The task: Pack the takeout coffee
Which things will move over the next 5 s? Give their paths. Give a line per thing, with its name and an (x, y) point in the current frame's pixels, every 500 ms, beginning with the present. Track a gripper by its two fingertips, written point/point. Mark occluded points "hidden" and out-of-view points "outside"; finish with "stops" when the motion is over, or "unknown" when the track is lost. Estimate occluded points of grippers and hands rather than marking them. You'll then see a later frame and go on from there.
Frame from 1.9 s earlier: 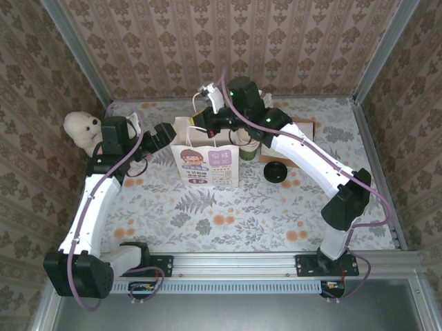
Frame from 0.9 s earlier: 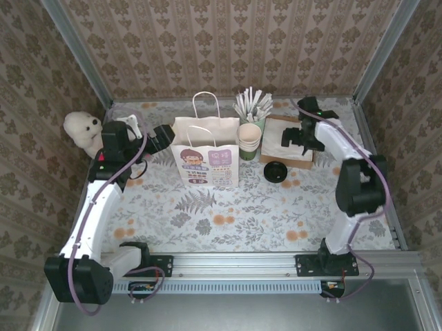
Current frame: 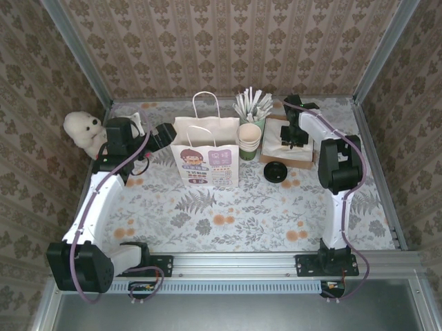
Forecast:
white paper napkin: (287, 140) (289, 138) (290, 138) (288, 140) (287, 140) (288, 140) (295, 133) (297, 127) (291, 122) (286, 117) (278, 121)
robot's left gripper: (154, 139)/(172, 130) (154, 139)/(173, 130) (153, 135)/(172, 129) (153, 135)/(173, 129) (153, 136)/(173, 130) (154, 135)/(173, 130) (199, 116)/(217, 129) (230, 117)/(248, 126) (242, 101)/(253, 130) (249, 106)/(258, 129) (251, 109)/(252, 110)
robot's right gripper: (288, 145)/(295, 145) (294, 139)/(295, 139) (294, 145)/(299, 146) (271, 134)/(288, 138) (283, 142)/(304, 145) (291, 141)/(292, 141) (300, 119)/(300, 119) (302, 99)/(302, 99) (297, 93)/(297, 93) (295, 94)/(295, 94) (288, 111)/(305, 111)

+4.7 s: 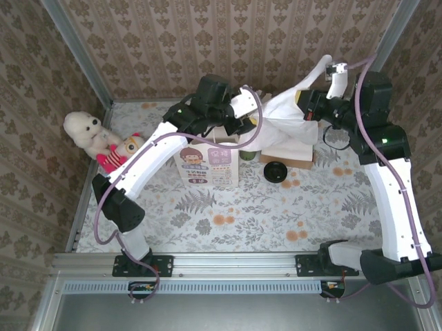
white paper napkin: (285, 117) (275, 120) (269, 126) (269, 134) (262, 116) (218, 100) (207, 112) (208, 124) (208, 128) (207, 132) (208, 134)
robot's left gripper: (248, 108)/(254, 122) (247, 101)/(247, 101) (254, 108)/(254, 108) (254, 111)/(254, 111) (201, 101)/(219, 128) (140, 109)/(171, 115) (118, 120)/(150, 117) (111, 136)/(138, 126) (121, 145)/(144, 132) (129, 146)/(151, 133) (132, 146)/(153, 133)
robot's right gripper: (297, 94)/(298, 94) (297, 121)/(320, 118) (287, 124)/(312, 108) (269, 137)/(277, 120) (274, 110)/(275, 109) (226, 94)/(227, 93) (215, 107)/(215, 106) (215, 123)/(216, 123) (212, 131)/(213, 130) (212, 133)/(217, 128) (220, 132)/(221, 131)

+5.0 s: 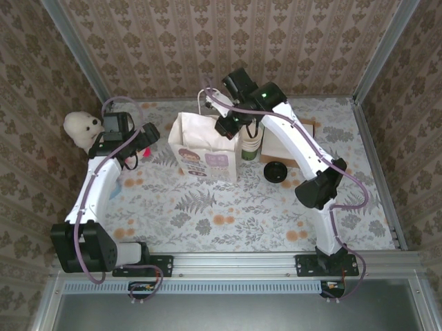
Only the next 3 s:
white paper napkin: (208, 134) (209, 135) (209, 134) (210, 137) (211, 139) stops
printed white paper bag: (207, 146) (211, 147) (211, 147) (211, 147) (212, 149) (214, 151) (215, 153)
robot's left gripper: (131, 146)/(152, 133) (149, 148)/(170, 136) (154, 146)/(175, 135) (152, 146)/(173, 135) (158, 149)/(179, 137) (146, 155)/(167, 142) (116, 167)/(140, 159)
robot's right gripper: (219, 130)/(219, 130) (218, 142)/(220, 140) (220, 147)/(221, 144) (216, 138)/(222, 126) (214, 120)/(233, 97) (299, 110)/(332, 111) (313, 160)/(338, 166)

